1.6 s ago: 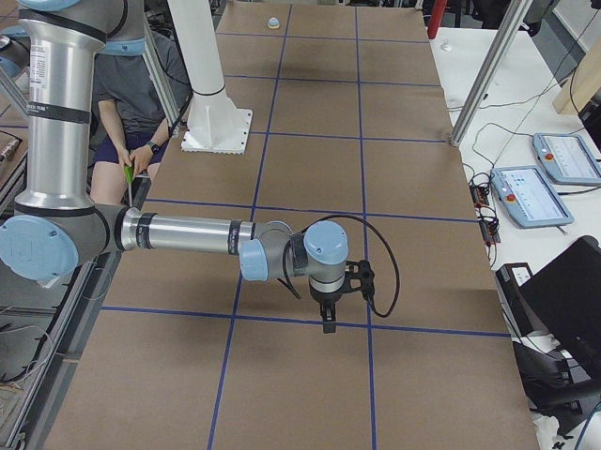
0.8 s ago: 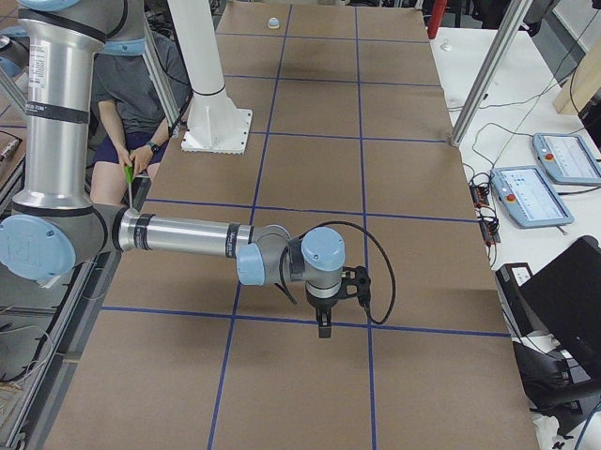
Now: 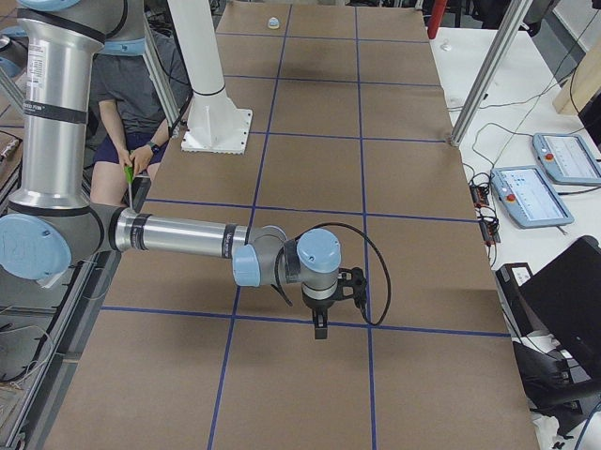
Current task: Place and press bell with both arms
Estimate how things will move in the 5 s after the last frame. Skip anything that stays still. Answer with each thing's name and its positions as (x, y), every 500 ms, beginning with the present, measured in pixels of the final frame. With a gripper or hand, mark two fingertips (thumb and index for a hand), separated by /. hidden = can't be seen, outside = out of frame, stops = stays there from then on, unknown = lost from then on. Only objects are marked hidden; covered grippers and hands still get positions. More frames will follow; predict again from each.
hand on the right: (131, 158)/(134, 175) (131, 158)/(134, 175) (131, 158)/(134, 175) (131, 158)/(134, 175) (131, 158)/(134, 175) (131, 158)/(134, 175) (129, 153)/(132, 170) (119, 118)/(119, 130) (109, 83)/(106, 91) (101, 55)/(96, 60) outside
robot's left gripper: outside outside outside/(345, 0) outside/(326, 6) (314, 2)/(309, 8) (302, 7)/(298, 13) (293, 17)/(289, 24) (285, 18)/(281, 25) (281, 18)/(276, 26) stops
robot's right gripper: (318, 299)/(321, 331) (313, 301)/(316, 333) (311, 300)/(313, 332) (306, 295)/(309, 326) stops

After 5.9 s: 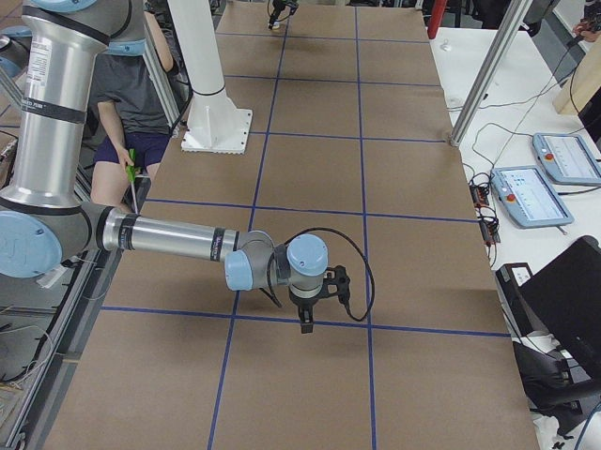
small blue and white bell: (273, 23) (273, 23) (273, 23) (274, 24) (278, 25) (282, 27) (289, 29) (311, 34) (329, 44) (336, 63) (343, 83)
robot's left gripper: (277, 21)/(272, 27) (277, 21)/(272, 27) (277, 21)/(272, 27) (276, 22)/(272, 27) (277, 24)/(273, 29) (279, 27)/(275, 30) (291, 29)/(287, 33) (311, 35)/(308, 39) (336, 42)/(332, 46) (357, 49)/(353, 54) (353, 74)/(349, 81)

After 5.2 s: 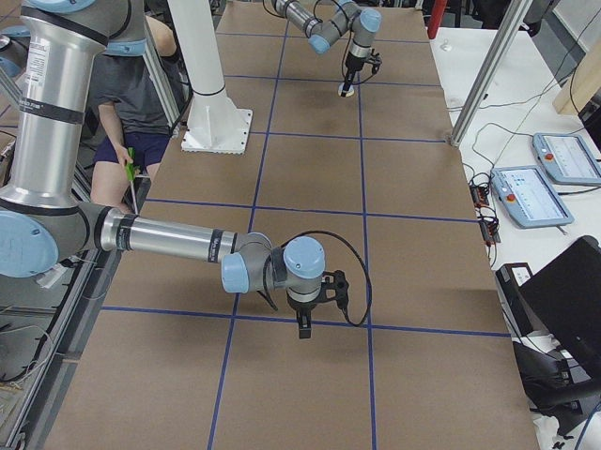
small blue and white bell: (346, 90) (334, 115) (328, 125) (325, 128) (321, 131) stops
robot's left gripper: (347, 88)/(344, 95) (335, 114)/(334, 124) (324, 123)/(321, 133) (321, 126)/(318, 136) (320, 127)/(317, 137) (321, 125)/(317, 139) (328, 121)/(323, 134) (349, 102)/(346, 115) (359, 69)/(352, 80) (360, 33)/(351, 43) (358, 1)/(349, 12)
robot's right gripper: (301, 299)/(304, 331) (301, 300)/(304, 332) (301, 301)/(303, 333) (301, 301)/(303, 332) (301, 301)/(303, 332) (301, 300)/(304, 332) (302, 300)/(304, 332) (302, 300)/(304, 332) (306, 296)/(309, 328) (321, 275)/(328, 305) (337, 239)/(348, 268)

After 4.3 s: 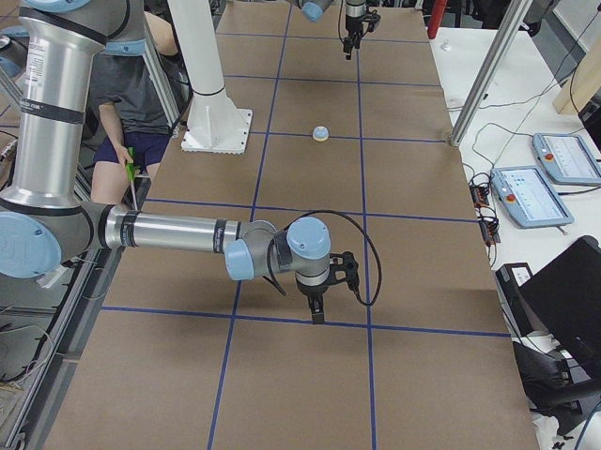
robot's left gripper: (359, 51)/(350, 61) (362, 15)/(351, 25) outside/(342, 5) outside outside outside outside stops
robot's right gripper: (313, 287)/(317, 318) (332, 259)/(341, 289) (340, 218)/(353, 245) (346, 187)/(360, 212) (353, 149)/(364, 171) (343, 124)/(350, 142) (336, 114)/(339, 128) (332, 116)/(332, 117) (324, 124)/(324, 124) (320, 125)/(320, 125) (320, 128)/(320, 128)

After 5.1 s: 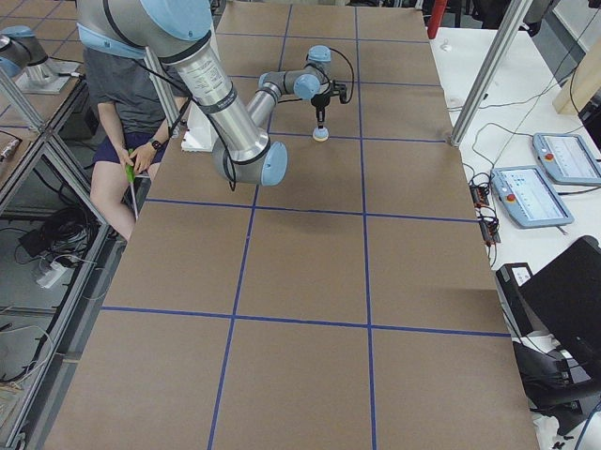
robot's right gripper: (320, 128)/(320, 128) (321, 128)/(321, 128) (321, 128)/(321, 128) (323, 120)/(323, 120) (333, 120)/(333, 121) (357, 136)/(361, 149) (372, 181)/(383, 201) (360, 249)/(372, 275) (322, 307)/(330, 340) (324, 303)/(330, 337) (330, 295)/(337, 328)

